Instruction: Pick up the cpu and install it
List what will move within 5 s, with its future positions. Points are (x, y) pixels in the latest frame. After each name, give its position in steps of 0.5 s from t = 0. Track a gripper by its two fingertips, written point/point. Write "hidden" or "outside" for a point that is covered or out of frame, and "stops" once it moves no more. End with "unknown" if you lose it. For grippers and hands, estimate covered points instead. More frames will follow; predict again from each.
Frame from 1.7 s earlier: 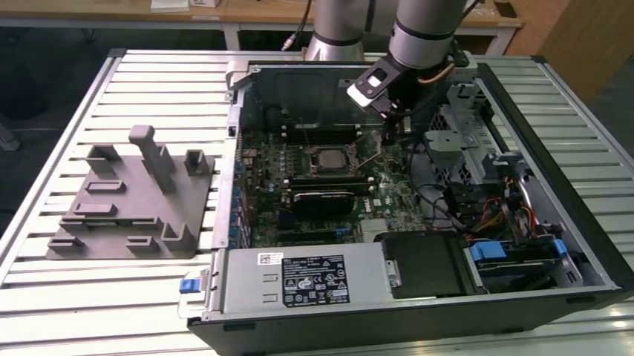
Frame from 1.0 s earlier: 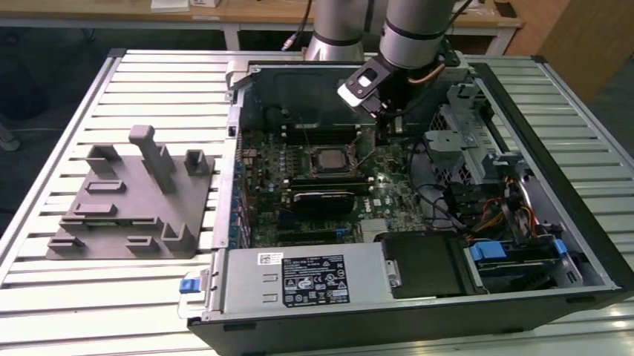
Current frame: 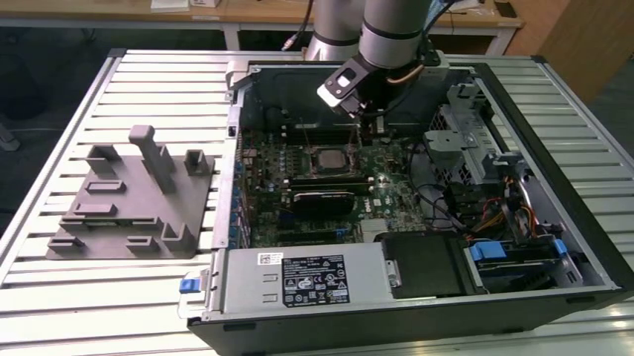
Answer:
metal CPU socket load plate: (353, 146) (340, 150) (332, 158) stops
gripper: (366, 149)/(366, 149) (358, 149)/(358, 149) (351, 149)/(351, 149) (343, 150)/(343, 149) (340, 150)/(340, 150) (338, 151)/(338, 151) (335, 152)/(335, 151) (332, 152)/(332, 152) stops

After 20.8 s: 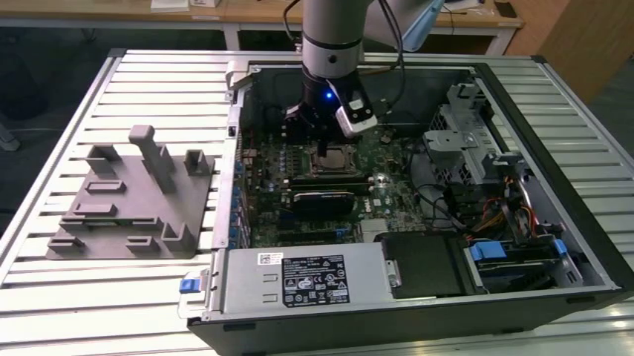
gripper: (321, 158)/(321, 158) (323, 158)/(323, 158) (329, 158)/(328, 158) (334, 157)/(334, 157) (335, 157)/(335, 157) (336, 154)/(335, 154) (336, 154)/(335, 154) (336, 154)/(335, 154) (335, 154)/(335, 154) (332, 154)/(332, 154) (328, 154)/(327, 154)

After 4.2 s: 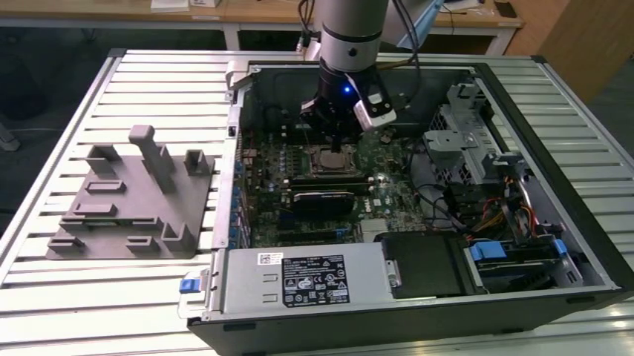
gripper: (334, 154)/(334, 154) (331, 154)/(330, 154) (326, 154)/(325, 154) (320, 154)/(319, 154) (315, 154)/(314, 154) (308, 154)/(308, 154) (302, 154)/(301, 154) (302, 153)/(301, 153) (302, 149)/(301, 149) (301, 147)/(301, 147) (297, 144)/(297, 144)

